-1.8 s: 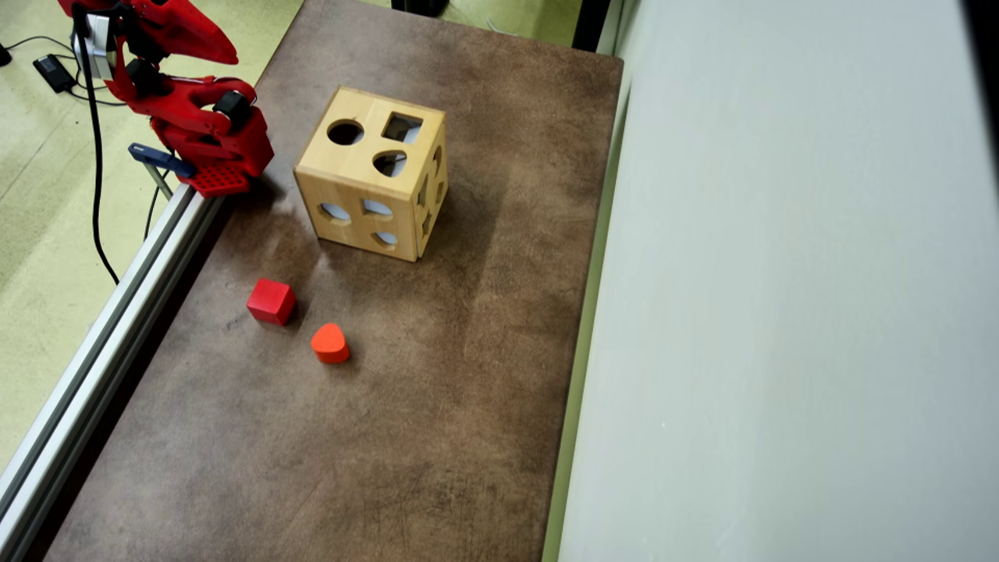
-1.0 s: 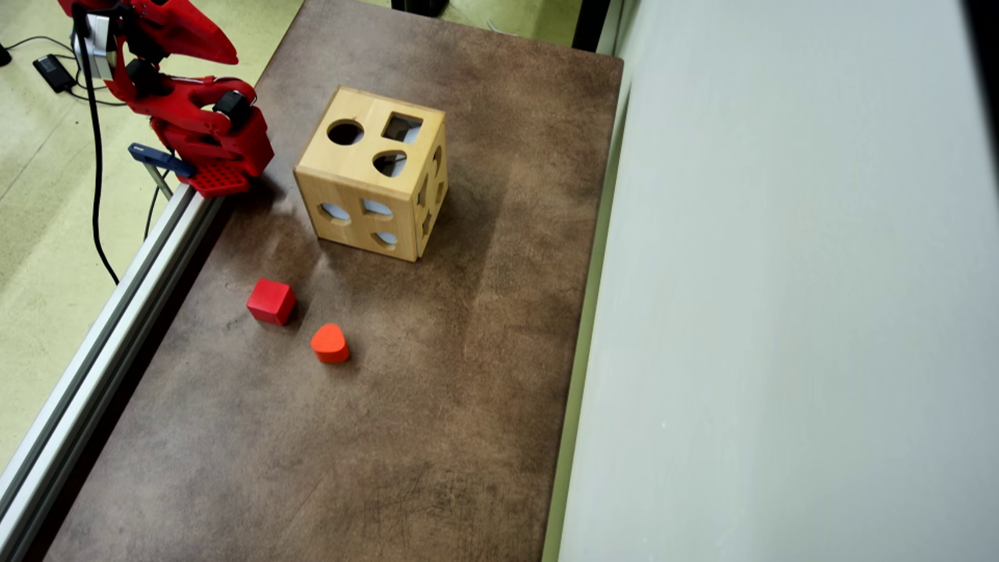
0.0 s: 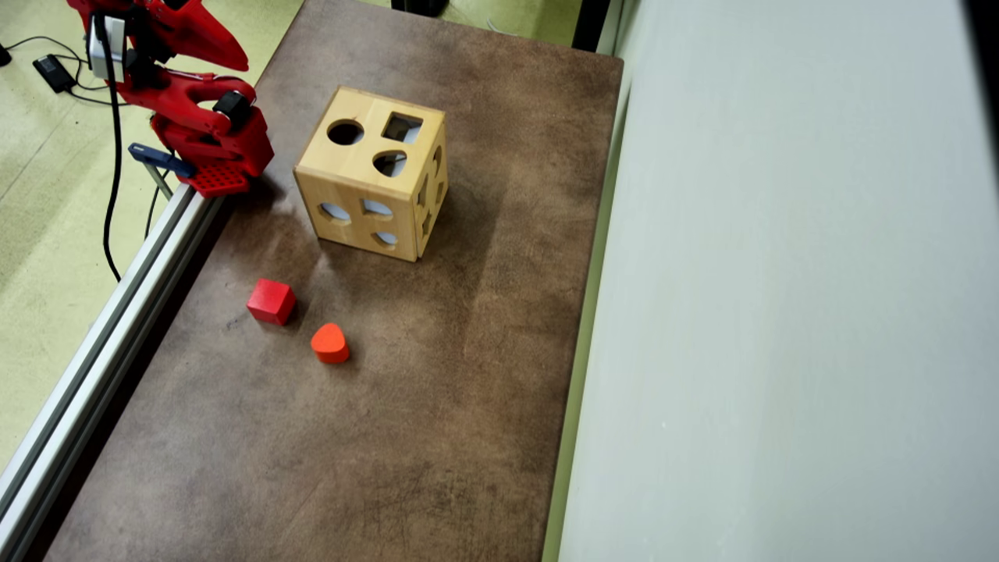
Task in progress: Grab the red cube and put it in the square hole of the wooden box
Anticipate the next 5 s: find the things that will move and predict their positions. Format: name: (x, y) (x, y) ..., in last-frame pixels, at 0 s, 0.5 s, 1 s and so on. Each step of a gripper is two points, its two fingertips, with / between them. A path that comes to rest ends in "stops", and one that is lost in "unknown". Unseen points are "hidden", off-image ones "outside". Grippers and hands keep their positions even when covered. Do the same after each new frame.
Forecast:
gripper: (263, 67)/(262, 68) (279, 101)/(277, 102) (257, 208)/(256, 209) (249, 247)/(248, 249) (265, 282)/(265, 284) (268, 283)/(267, 284) (278, 280)/(277, 282) (272, 258)/(251, 285) (262, 261)/(238, 289) (259, 254)/(230, 286) (260, 253)/(227, 289)

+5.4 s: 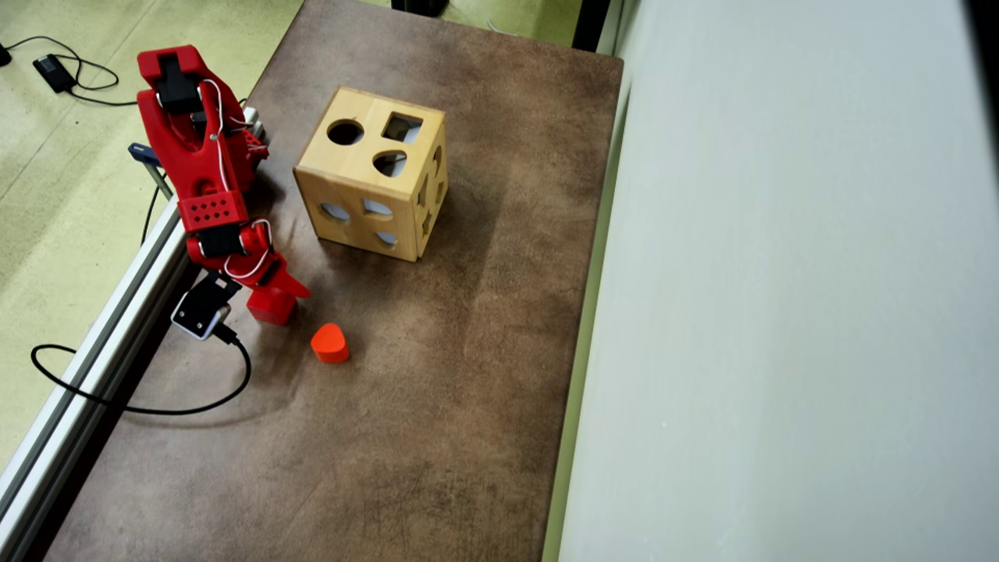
red cube: (272, 303) (272, 303) (272, 303) (272, 303) (272, 303) (268, 301) (264, 296) (257, 271) (254, 229) (270, 209) (286, 189)
gripper: (261, 253)/(228, 288) (261, 260)/(227, 295) (254, 261)/(223, 299) (250, 279)/(224, 322) (253, 290)/(228, 332) (254, 290)/(239, 316) (254, 291)/(243, 310) (247, 271)/(235, 291) (233, 213)/(221, 234) (229, 196)/(216, 216) (271, 182)/(260, 200)

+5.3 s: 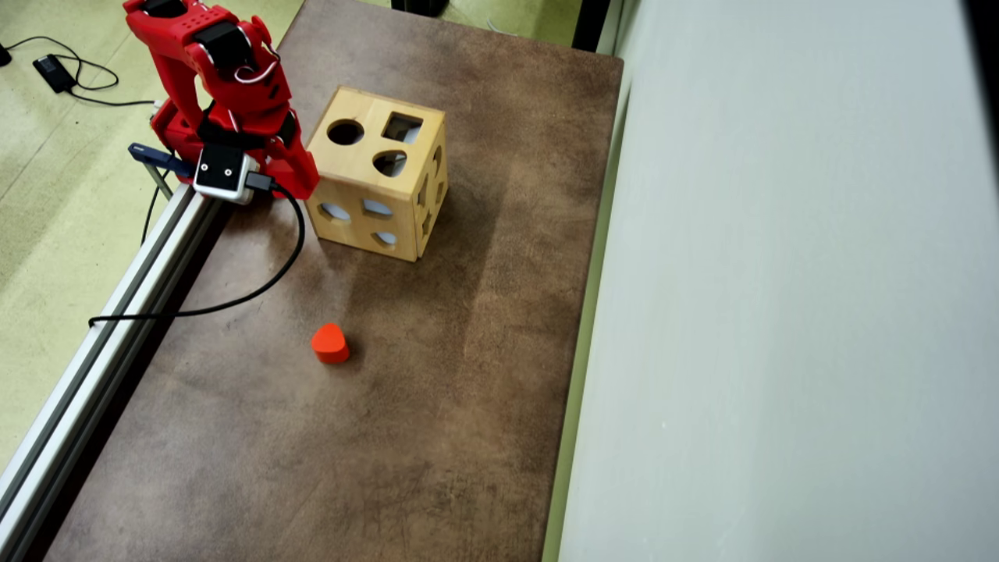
red cube: (295, 176) (304, 161) (317, 157) (336, 150) (376, 134) (397, 125) (401, 123) (401, 123) hidden hidden hidden
gripper: (284, 173)/(274, 192) (280, 156)/(269, 172) (307, 152)/(294, 169) (324, 150)/(308, 166) (367, 138)/(352, 155) (382, 125)/(370, 142) (386, 120)/(375, 137) (386, 120)/(375, 137) (377, 115)/(358, 143) (282, 21)/(269, 58) (260, 41)/(248, 74)

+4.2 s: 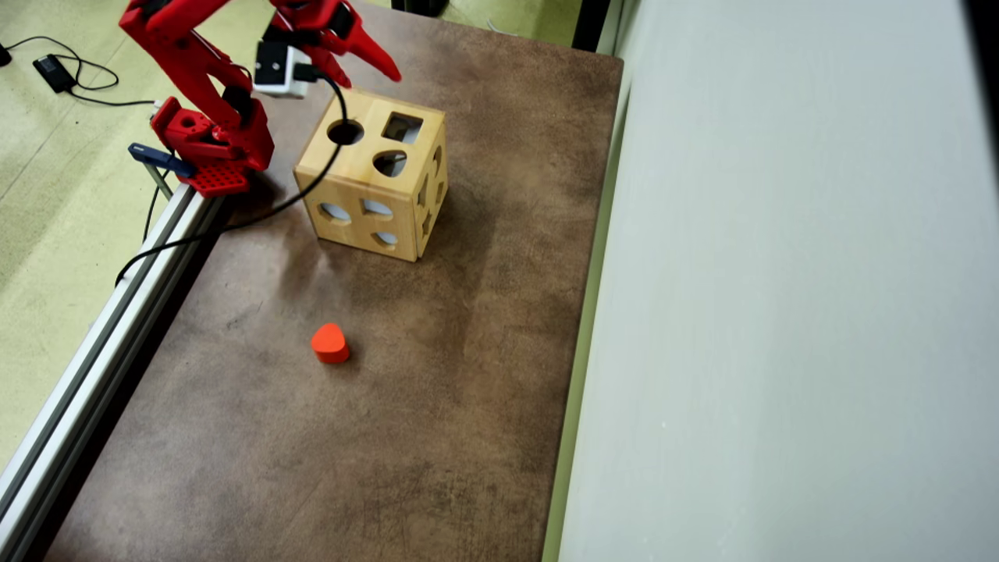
gripper: (358, 81)/(339, 114) (251, 25)/(240, 60) (260, 41)/(249, 74) (253, 60)/(232, 84) (248, 54)/(247, 55) (226, 25)/(225, 26) (249, 49)/(248, 50) (248, 34)/(247, 35) stops

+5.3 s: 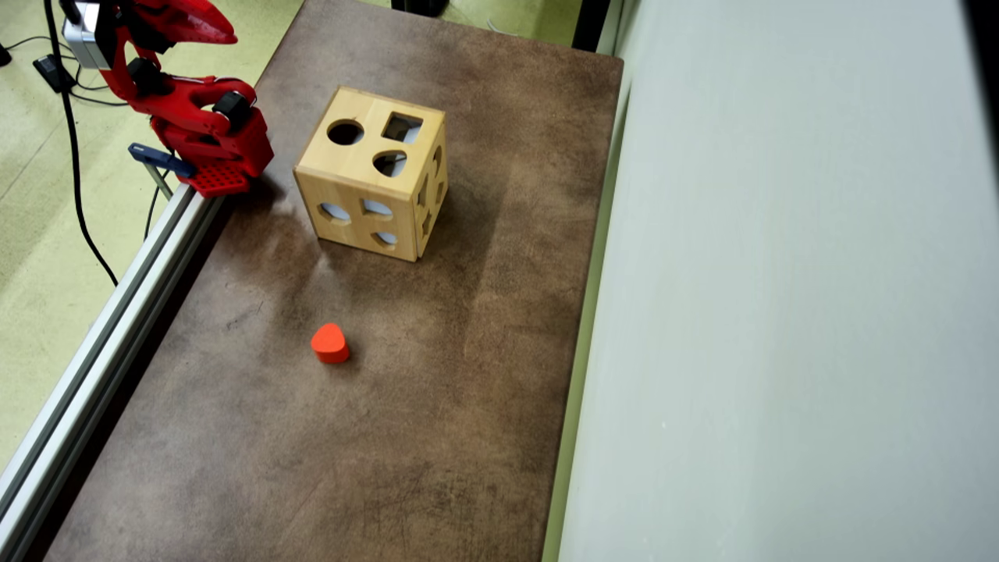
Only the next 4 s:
gripper: (253, 38)/(251, 39) (252, 35)/(251, 37) outside (231, 11)/(229, 12) stops

